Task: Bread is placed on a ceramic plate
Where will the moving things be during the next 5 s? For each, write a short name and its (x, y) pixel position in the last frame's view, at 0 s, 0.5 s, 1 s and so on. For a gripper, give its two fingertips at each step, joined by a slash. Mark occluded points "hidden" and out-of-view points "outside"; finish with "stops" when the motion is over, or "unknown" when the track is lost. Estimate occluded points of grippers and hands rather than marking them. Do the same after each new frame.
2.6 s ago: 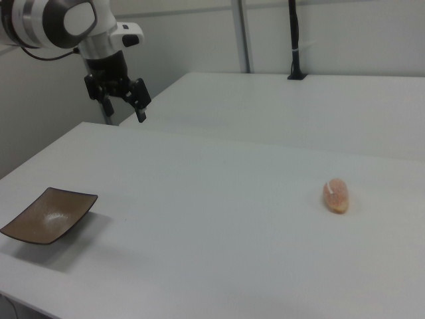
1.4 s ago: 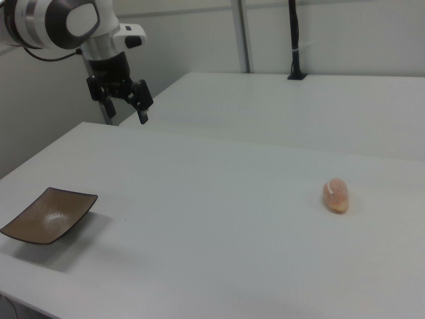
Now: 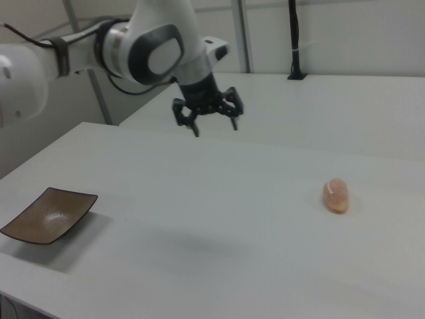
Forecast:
bread roll: (336, 196) (336, 196) (336, 196) (336, 196) (336, 196) (336, 196) (336, 195) (331, 189) (307, 170) (284, 150) (240, 143)
gripper: (233, 128)/(198, 135) (287, 133)/(253, 141) (323, 149)/(290, 156) (339, 167)/(308, 173) (346, 180)/(315, 185) (352, 189)/(322, 194) (346, 192)/(330, 195) (344, 184)/(333, 186) (336, 164)/(324, 165) (301, 145)/(289, 145) (255, 142)/(242, 140)

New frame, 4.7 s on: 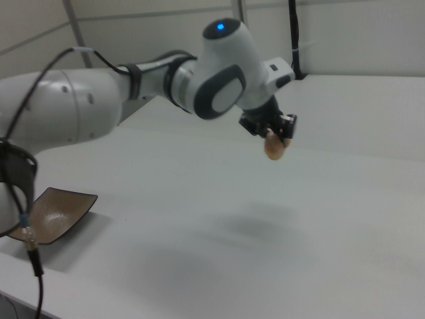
bread roll: (276, 144) (221, 143) (163, 144) (102, 148) (70, 166) (51, 189) (48, 208) (50, 213) (50, 216) stops
gripper: (286, 144)/(274, 143) (237, 144)/(224, 141) (174, 149)/(163, 146) (115, 151)/(103, 147) (56, 163)/(45, 161) (49, 188)/(40, 185) (56, 209)/(48, 207) (58, 218)/(50, 216) (61, 220)/(45, 215) (61, 213)/(43, 208) (65, 177)/(48, 170)

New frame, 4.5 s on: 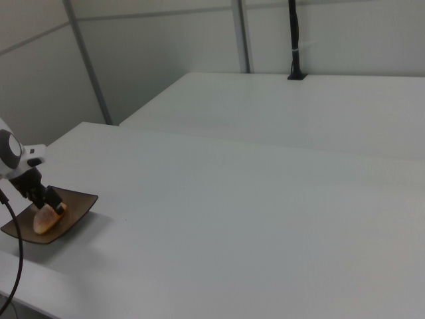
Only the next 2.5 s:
gripper: (61, 214)/(43, 209) (65, 178)/(48, 171) (66, 148)/(52, 138) (88, 135)/(70, 125) (127, 132)/(100, 125) (153, 129)/(124, 124)

